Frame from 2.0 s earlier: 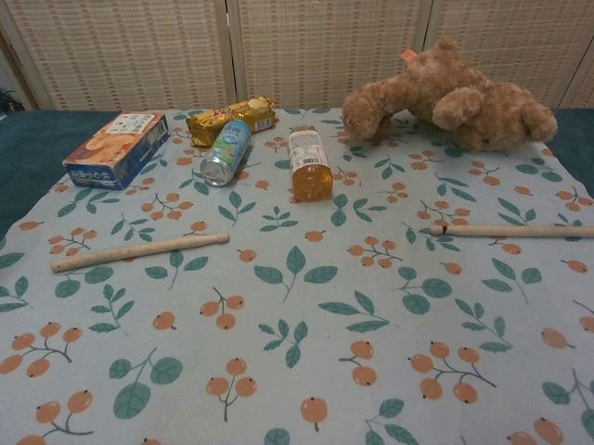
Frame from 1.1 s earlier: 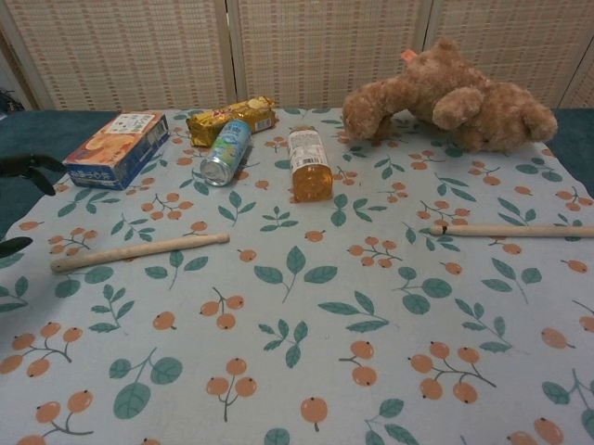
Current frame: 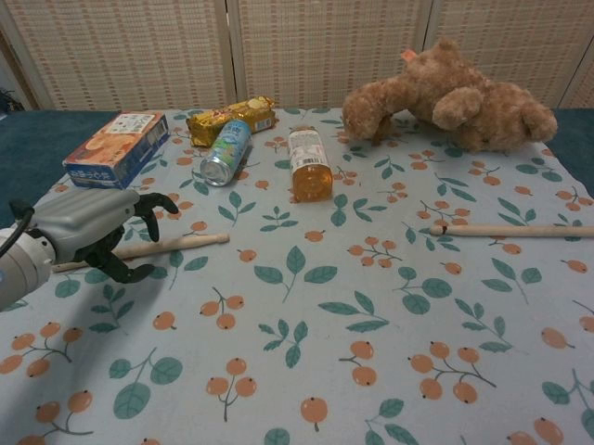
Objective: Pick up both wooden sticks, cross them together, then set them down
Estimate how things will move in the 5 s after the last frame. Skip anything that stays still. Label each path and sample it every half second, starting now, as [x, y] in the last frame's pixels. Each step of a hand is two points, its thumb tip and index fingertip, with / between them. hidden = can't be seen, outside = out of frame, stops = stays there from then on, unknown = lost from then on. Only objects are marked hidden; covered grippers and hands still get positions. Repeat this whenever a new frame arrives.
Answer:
plain wooden drumstick: [140, 250] [140, 250] [140, 250] [135, 256] [124, 256] [72, 212] [65, 173] [56, 148] [56, 152] [55, 154] [52, 158]
left robot hand: [153, 268]/[176, 211] [154, 263]/[171, 222] [154, 263]/[173, 218] [146, 265]/[148, 248] [138, 261]/[135, 245] [84, 219]/[80, 201] [76, 180]/[71, 161] [70, 153]/[63, 135] [70, 156]/[63, 139] [69, 159]/[61, 141] [66, 162]/[59, 145]
right robot hand: outside outside outside outside outside outside [579, 224]/[560, 190] [546, 238]/[534, 214] [527, 239]/[519, 221] [517, 238]/[511, 224] [524, 231]/[520, 217]

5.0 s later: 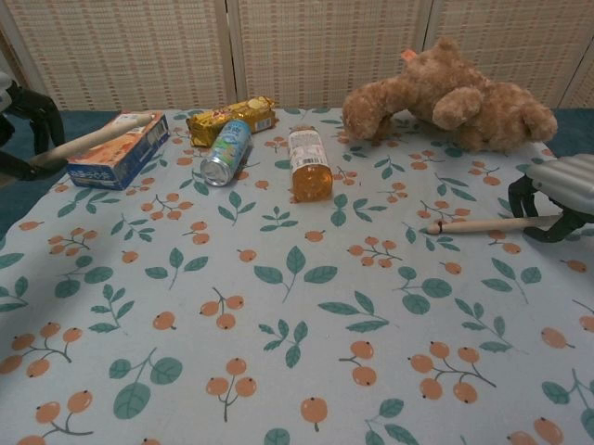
plain wooden drumstick: [52, 158] [48, 144] [90, 102] [128, 44] [125, 25] [127, 24] [135, 26] [145, 35] [164, 43] [168, 60] [184, 70]
wooden drumstick with black band: [512, 223] [497, 170] [458, 56] [424, 3] [397, 17] [369, 40] [354, 41] [338, 47] [312, 52] [283, 69] [281, 60]
left robot hand: [66, 162]/[59, 145] [65, 146]/[58, 130] [106, 103]/[98, 88] [140, 45]/[129, 32] [137, 25]/[127, 11] [142, 21]/[133, 7] [150, 23]/[142, 8] [160, 32]/[152, 17] [179, 39]/[171, 23] [188, 50]/[181, 35] [193, 72]/[187, 56]
right robot hand: [524, 231]/[520, 217] [510, 182]/[507, 164] [471, 69]/[469, 55] [419, 10]/[421, 0] [392, 29]/[395, 10] [372, 57]/[377, 36] [358, 59]/[363, 39] [346, 67]/[351, 47] [324, 74]/[329, 56] [305, 100]/[309, 82] [300, 91]/[304, 71]

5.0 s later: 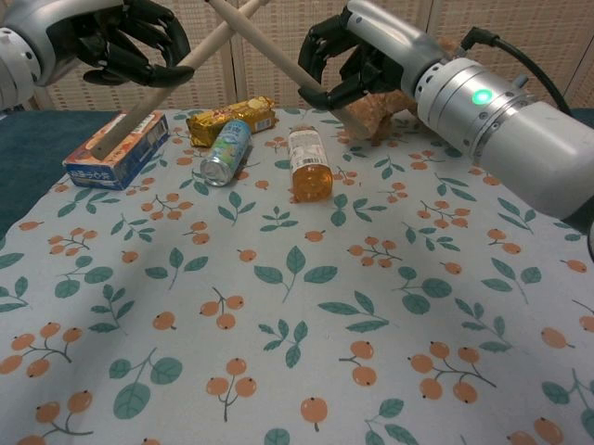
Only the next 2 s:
plain wooden drumstick: [184, 70] [182, 79] [137, 125] [63, 204] [40, 230]
wooden drumstick with black band: [281, 60] [288, 62] [373, 85] [500, 153] [544, 202]
left robot hand: [193, 72]/[187, 56] [191, 81]/[185, 65] [148, 128]/[143, 112] [82, 207]/[83, 189] [65, 232]/[71, 210]
right robot hand: [300, 91]/[304, 71] [298, 91]/[302, 74] [368, 114]/[371, 98] [497, 177]/[498, 158] [540, 216]/[540, 196]

